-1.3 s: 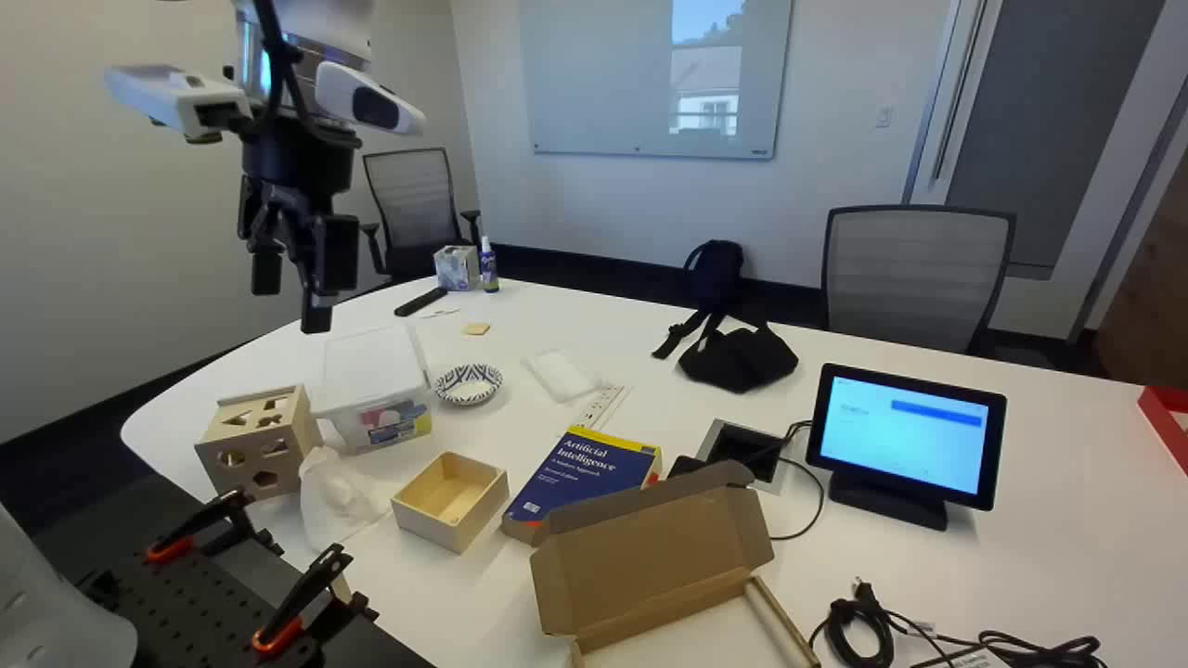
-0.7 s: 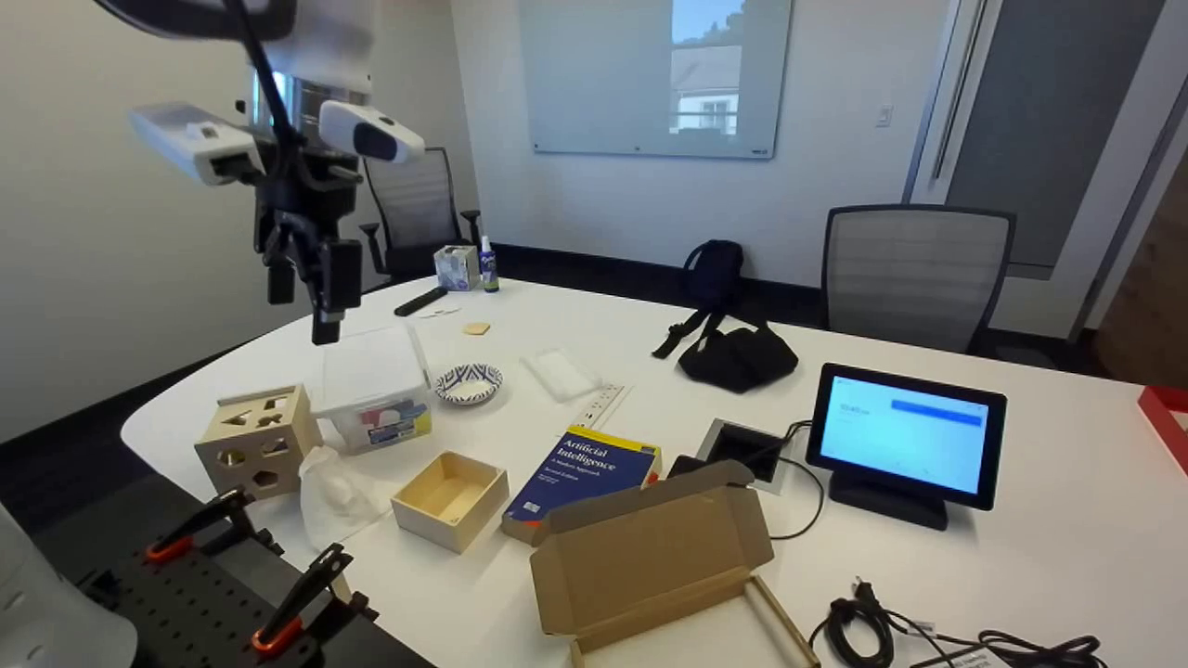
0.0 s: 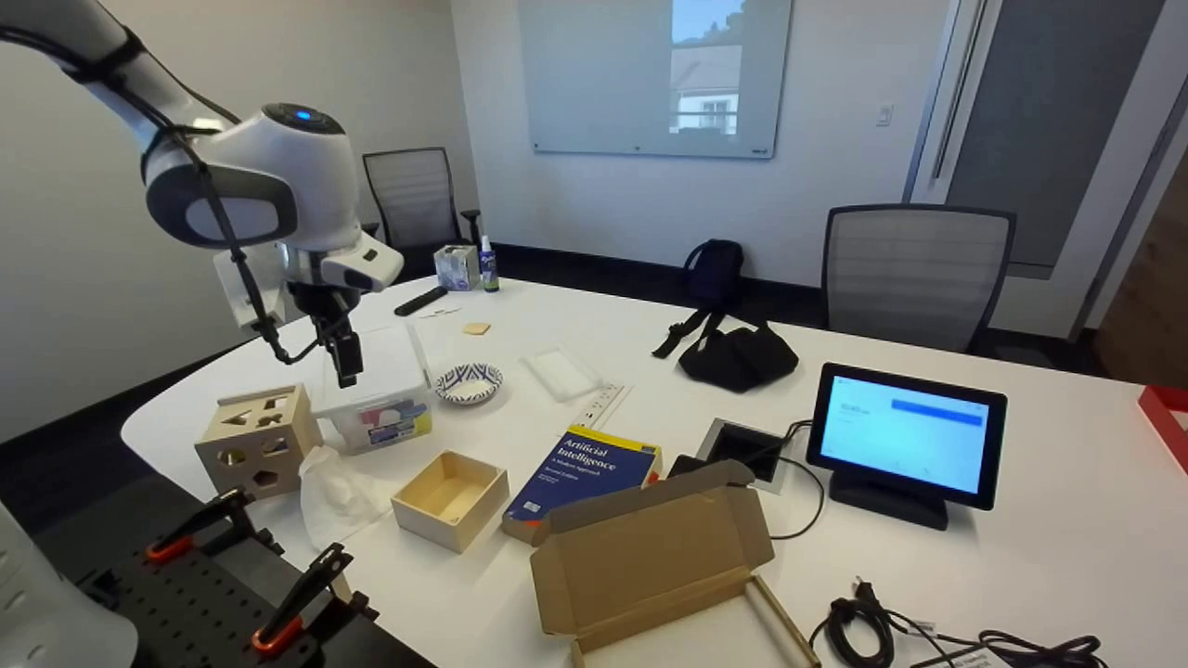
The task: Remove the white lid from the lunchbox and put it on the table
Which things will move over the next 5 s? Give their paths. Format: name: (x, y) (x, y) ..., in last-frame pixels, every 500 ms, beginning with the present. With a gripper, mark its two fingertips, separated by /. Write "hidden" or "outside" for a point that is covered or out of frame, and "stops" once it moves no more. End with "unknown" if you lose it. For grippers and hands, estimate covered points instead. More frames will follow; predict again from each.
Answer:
white lunchbox lid: (368, 366) (368, 366) (368, 366) (368, 366) (366, 363) (367, 359) (371, 349) (394, 336) (435, 329) (495, 338) (532, 363)
gripper: (350, 383)/(329, 346) (333, 405)/(316, 368) (366, 414)/(349, 381) (377, 418)/(361, 386) (379, 410)/(365, 386) (378, 403)/(372, 392) (382, 399)/(376, 388) (401, 375)/(396, 362) (436, 366)/(434, 353) (499, 373)/(498, 360) (522, 411)/(523, 397)

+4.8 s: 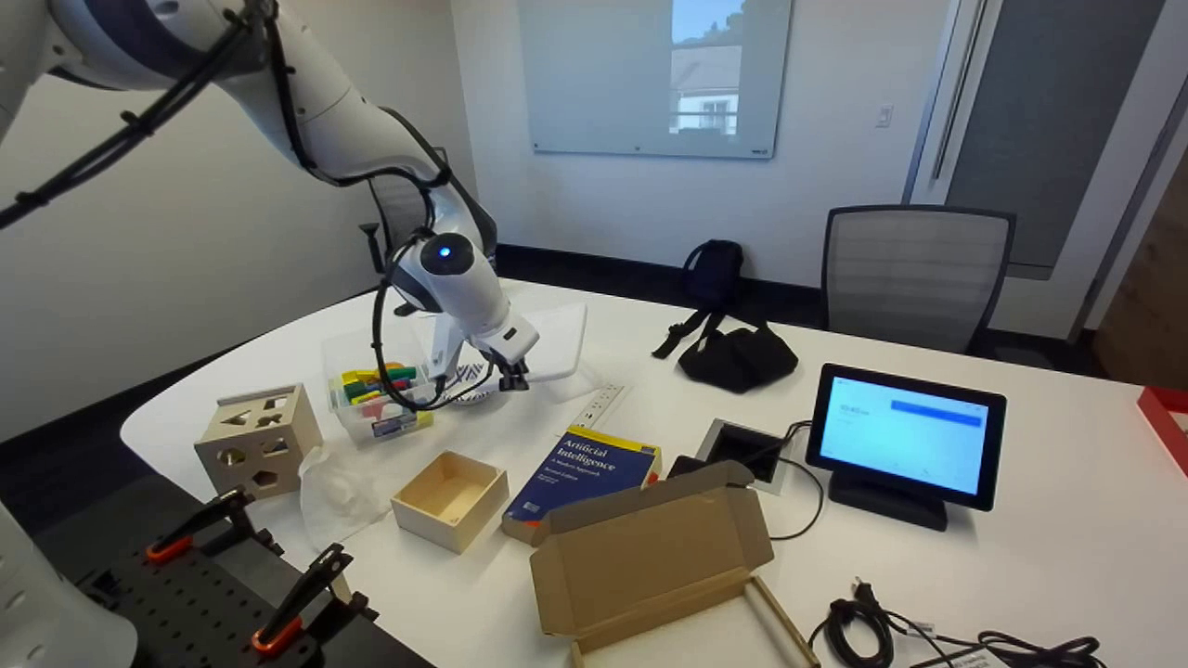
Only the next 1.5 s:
white lunchbox lid: (531, 343) (532, 381) stops
gripper: (523, 391)/(523, 377) (518, 437)/(519, 422) (527, 421)/(530, 387) (482, 402)/(478, 364)

